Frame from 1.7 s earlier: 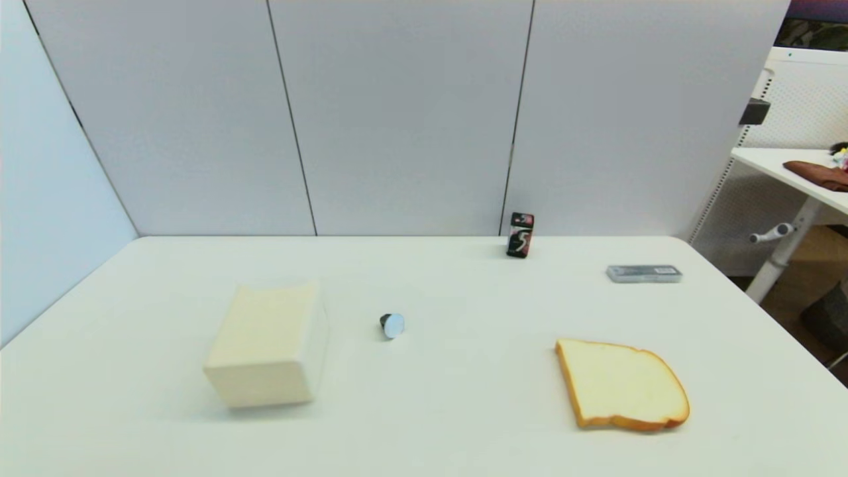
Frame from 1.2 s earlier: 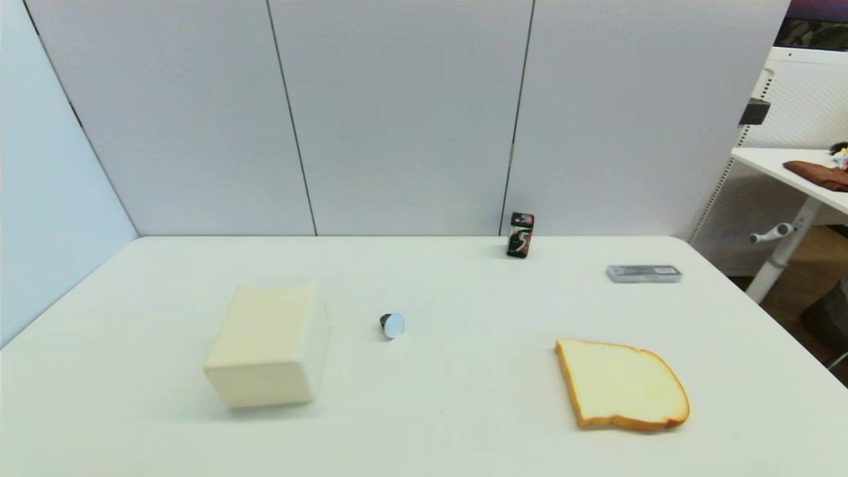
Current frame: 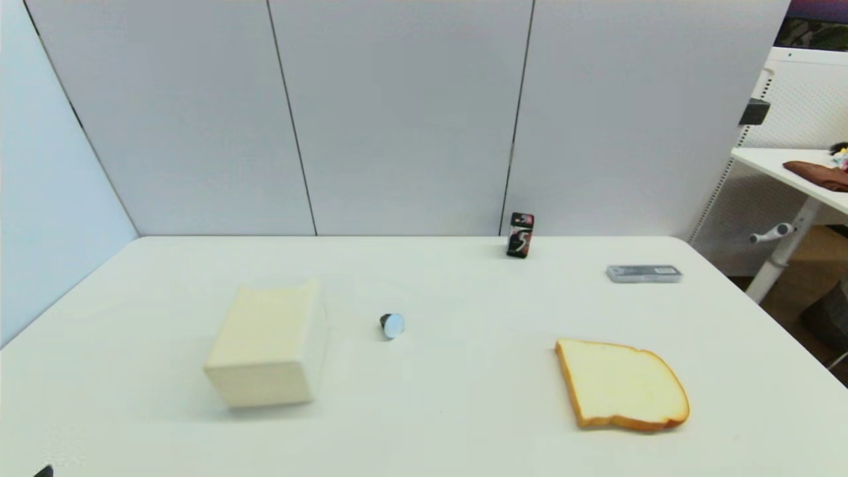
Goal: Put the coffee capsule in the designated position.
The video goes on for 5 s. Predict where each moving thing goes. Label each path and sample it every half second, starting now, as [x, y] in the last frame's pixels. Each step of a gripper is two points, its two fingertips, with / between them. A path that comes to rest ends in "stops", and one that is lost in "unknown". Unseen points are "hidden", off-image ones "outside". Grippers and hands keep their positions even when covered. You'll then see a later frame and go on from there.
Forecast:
robot's left gripper: outside/[53, 462] [150, 290]/[218, 356] [327, 284]/[381, 350] [375, 312]/[438, 354] [380, 295]/[447, 311] [382, 288]/[450, 296] [360, 317]/[428, 325] [386, 308]/[456, 317] [367, 297]/[435, 303] [357, 306]/[421, 308] [358, 311]/[420, 314]

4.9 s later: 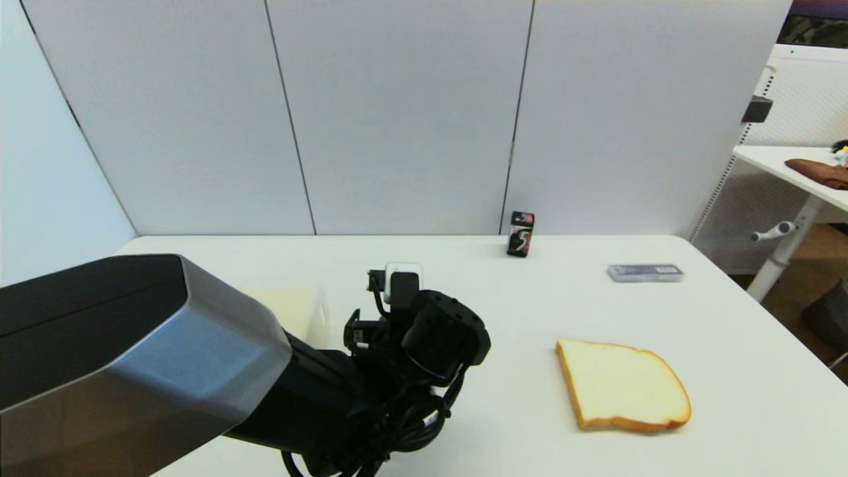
robot's left gripper: [358, 310]/[421, 312] [356, 314]/[416, 316] [360, 312]/[419, 314] [367, 312]/[425, 311] [368, 313]/[427, 311] [367, 317]/[426, 314] [366, 318]/[425, 316] [365, 320]/[423, 318] [366, 320]/[424, 318] [364, 320]/[422, 317] [373, 321]/[411, 320]

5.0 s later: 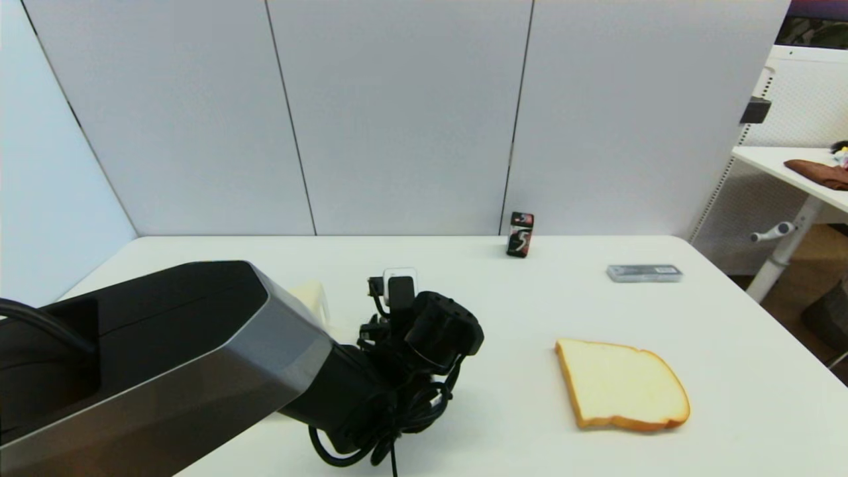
robot's left gripper: [373, 321]/[411, 320] [377, 323]/[404, 322] [377, 322]/[404, 321] [378, 301]/[397, 301] [367, 257]/[387, 257] [317, 170]/[341, 170] [173, 150]/[201, 150] [130, 249]/[157, 249] [144, 318]/[169, 320] [149, 337]/[173, 339] [150, 335]/[183, 337]

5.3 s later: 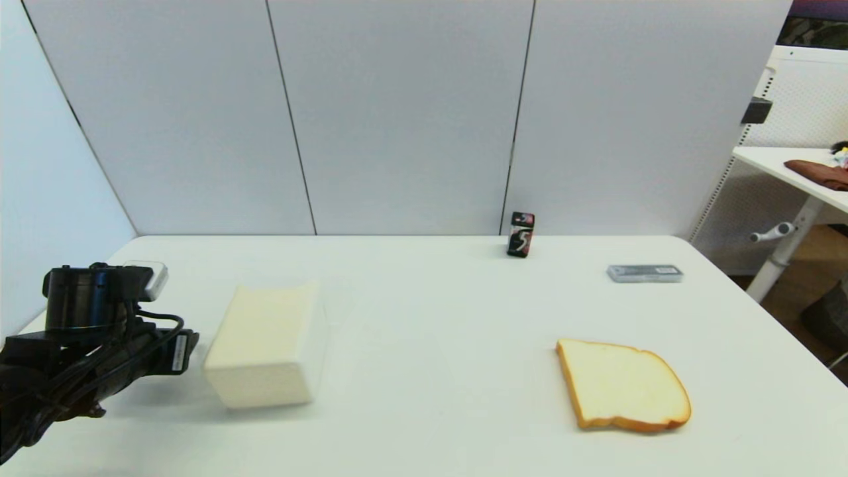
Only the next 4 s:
robot's left gripper: [142, 335]/[192, 337] [92, 290]/[166, 288] outside/[63, 206] outside outside outside outside outside outside

